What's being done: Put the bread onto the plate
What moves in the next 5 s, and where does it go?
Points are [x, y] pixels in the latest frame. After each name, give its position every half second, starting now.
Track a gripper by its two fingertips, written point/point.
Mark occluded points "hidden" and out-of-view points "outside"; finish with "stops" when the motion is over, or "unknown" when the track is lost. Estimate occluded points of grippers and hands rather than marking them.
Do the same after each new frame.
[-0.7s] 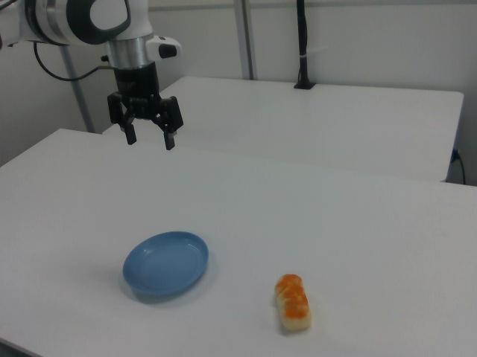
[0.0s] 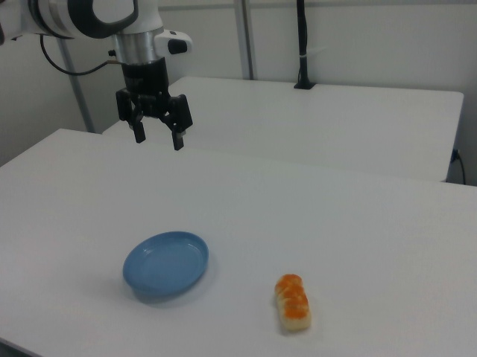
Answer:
orange-topped bread roll: [293, 303] [293, 303] [293, 303] [293, 303] [293, 303] [293, 303] [283, 288] [272, 272] [212, 253] [153, 235] [157, 241]
gripper: [178, 148]/[143, 142] [176, 149]/[142, 142] [187, 149]/[151, 144] [253, 191]/[212, 188] [284, 240]/[242, 242] [301, 277]/[260, 281] [298, 289]/[280, 291] [281, 262]/[267, 262] [203, 221]/[193, 219] [165, 226]/[156, 224] [183, 240]/[160, 239]

